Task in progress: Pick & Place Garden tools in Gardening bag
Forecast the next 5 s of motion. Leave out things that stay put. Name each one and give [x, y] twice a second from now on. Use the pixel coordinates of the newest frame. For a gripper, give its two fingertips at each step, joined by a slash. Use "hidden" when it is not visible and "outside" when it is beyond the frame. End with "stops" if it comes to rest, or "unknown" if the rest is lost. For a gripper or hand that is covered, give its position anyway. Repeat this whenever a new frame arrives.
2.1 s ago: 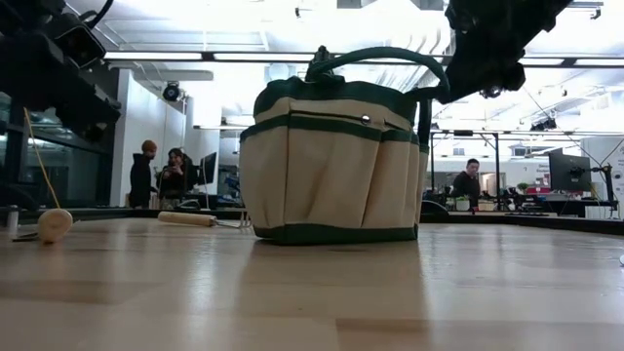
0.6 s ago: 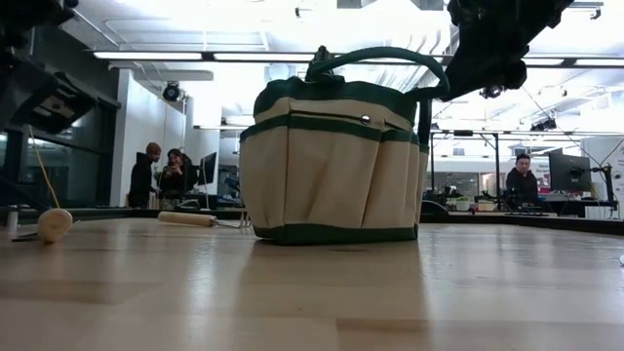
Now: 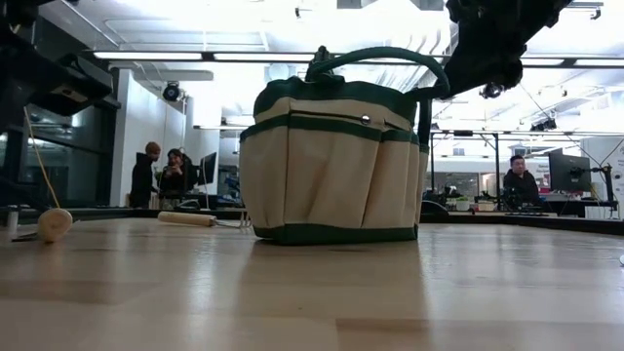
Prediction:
green-handled pruning shears: hidden hidden hidden hidden hidden hidden hidden [58, 130] [135, 103] [146, 107] [145, 106]
robot's left gripper: outside outside outside outside outside outside outside [111, 132]/[98, 132] [202, 55]/[199, 56] [160, 41]/[160, 42] [128, 28]/[128, 27]

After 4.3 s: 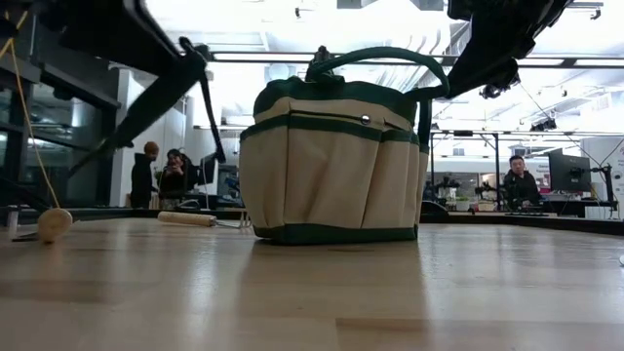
green-handled pruning shears: [146, 107] [145, 106] [144, 106] [148, 74] [160, 30] [185, 23] [175, 18] [217, 16] [235, 24] [257, 34] [259, 54]
robot's left gripper: [186, 70]/[185, 72] outside [143, 55]/[144, 53] [157, 48]/[158, 45] [177, 6]/[179, 2] outside outside outside outside outside [260, 3]/outside

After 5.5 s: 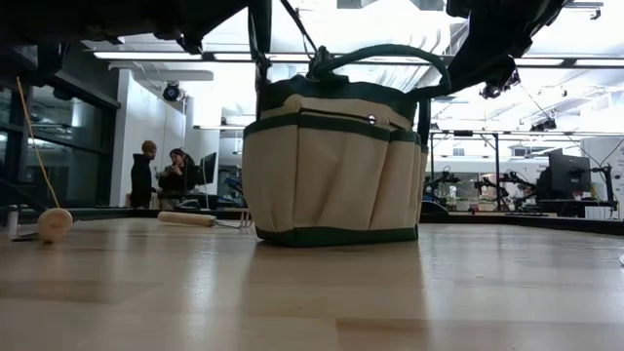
green-handled pruning shears: [260, 45] [257, 34] [257, 48] [260, 73] [260, 82] [263, 93] [265, 103] [262, 113] [255, 123] [253, 127] [252, 129]
robot's left gripper: outside outside outside [261, 26]/[262, 23] [262, 31]/[263, 28] [262, 46]/[263, 44] [272, 64]/[273, 62] [271, 71]/[274, 66] [271, 72]/[274, 66] [264, 76]/[269, 71] [260, 55]/[266, 48]

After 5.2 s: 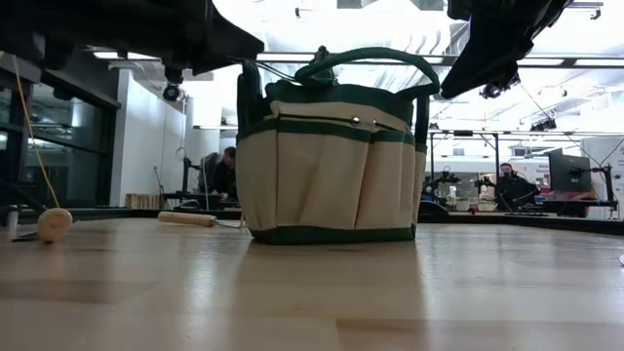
wooden-handled metal trowel: [45, 228] [45, 228] [45, 228] [45, 228] [45, 228] [45, 228] [45, 228] [45, 228] [43, 228] [33, 230] [31, 180]
robot's left gripper: [257, 50]/[262, 44] [248, 52]/[255, 43] [221, 75]/[203, 63] [148, 100]/[106, 84] [56, 119]/[2, 115] [56, 147]/outside [72, 186]/outside [96, 201]/[29, 239] [102, 215]/[49, 251] [76, 236]/[59, 247] [93, 172]/[78, 178]

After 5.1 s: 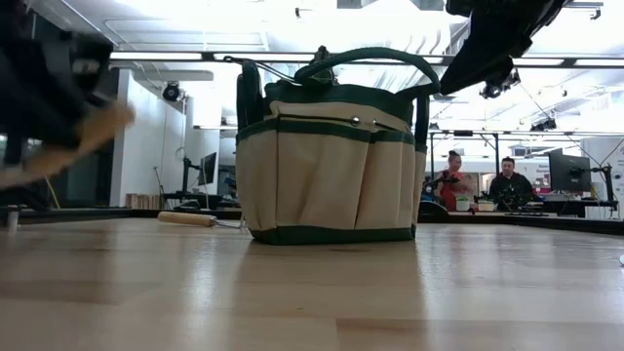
wooden-handled metal trowel: [31, 168] [68, 5] hidden hidden hidden [318, 1] [321, 1] stops
robot's left gripper: [98, 139]/[83, 143] outside outside outside outside outside outside outside outside stops
robot's right gripper: [443, 86]/[442, 92] [442, 67]/[440, 74] outside outside outside outside outside outside outside outside outside

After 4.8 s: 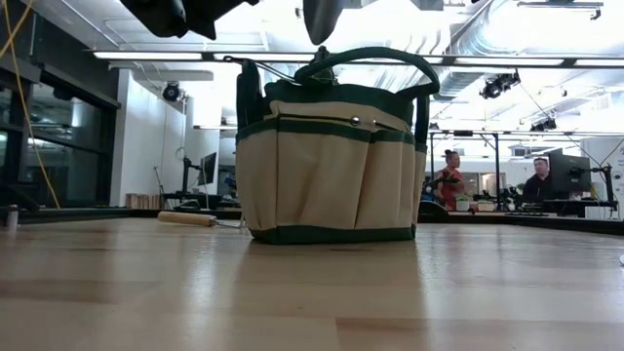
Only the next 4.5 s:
wooden-handled metal trowel: [324, 1] [328, 1] [331, 1] [354, 1] [390, 1] [455, 1] [413, 5] [352, 18] [345, 34] [338, 51]
robot's left gripper: outside outside outside outside outside outside [271, 16]/[263, 2] [227, 30]/[218, 15] [222, 40]/[213, 25] [222, 39]/[212, 25]

